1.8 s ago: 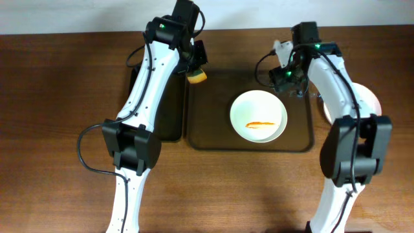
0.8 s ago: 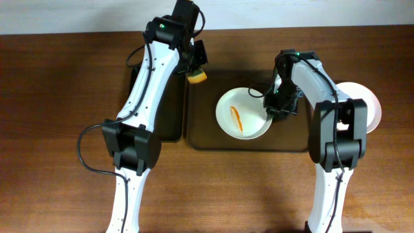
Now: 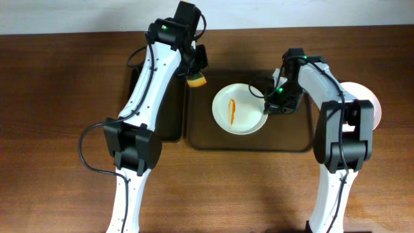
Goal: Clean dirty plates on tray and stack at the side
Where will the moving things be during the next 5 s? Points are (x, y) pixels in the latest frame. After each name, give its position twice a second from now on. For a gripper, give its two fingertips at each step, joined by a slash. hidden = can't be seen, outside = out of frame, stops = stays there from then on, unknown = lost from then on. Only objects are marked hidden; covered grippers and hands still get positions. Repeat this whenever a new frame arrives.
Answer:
white plate with orange smear: (240, 109) (240, 104) (240, 103) (240, 99) (238, 100) (237, 100) (236, 102) (247, 97) (282, 87) (326, 101) (353, 106)
yellow and green sponge: (195, 77) (226, 100) (231, 106) (241, 105) (245, 108) (242, 107) (218, 100) (207, 97) (203, 91) (206, 88) (208, 88)
robot's left gripper: (197, 72)/(197, 72) (230, 96)/(230, 96) (239, 117)/(239, 117) (219, 95)/(219, 95) (244, 118)/(244, 118) (250, 104)/(250, 104) (212, 103)/(212, 103) (196, 91)/(196, 91) (207, 87)/(207, 87) (210, 83)/(210, 83) (211, 82)/(211, 82)
robot's right gripper: (265, 113)/(265, 113) (263, 112)/(264, 112) (263, 112)/(263, 112) (263, 110)/(263, 110) (261, 111)/(261, 111) (261, 111)/(261, 111) (259, 112)/(260, 112) (258, 112)/(259, 113) (326, 92)/(327, 92) (412, 120)/(412, 121) (351, 118)/(362, 127)

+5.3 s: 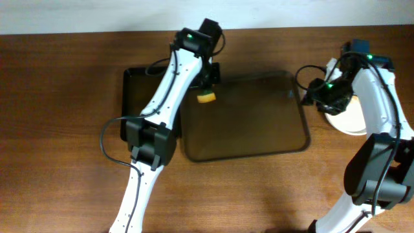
yellow and green sponge: (206, 93) (148, 95) (147, 100) (147, 104) stops
large brown tray: (245, 116) (245, 116) (245, 116) (244, 116) (244, 115) (246, 107) stops
robot's left gripper: (206, 89)/(206, 89) (145, 92)/(147, 91) (140, 86)/(169, 80) (150, 76)/(180, 70) (150, 76)/(181, 70) (152, 76)/(182, 70) (152, 76)/(182, 70) (152, 76)/(182, 70) (152, 76)/(182, 70) (152, 76)/(182, 70) (164, 43)/(197, 39)
robot's right gripper: (301, 102)/(315, 108) (291, 96)/(307, 101) (293, 100)/(305, 100) (292, 107)/(302, 106) (300, 105)/(300, 105) (303, 104)/(310, 106) (322, 73)/(357, 82) (337, 117)/(387, 112) (273, 150)/(304, 137) (280, 148)/(313, 139) (280, 148)/(313, 139)

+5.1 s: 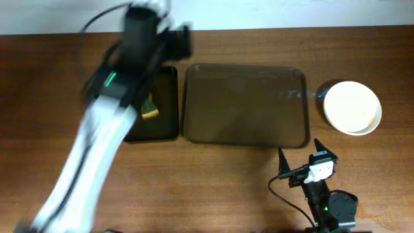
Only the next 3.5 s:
robot's left gripper: (147, 33)/(185, 31) (103, 140)/(139, 136) (110, 149)/(146, 151) stops

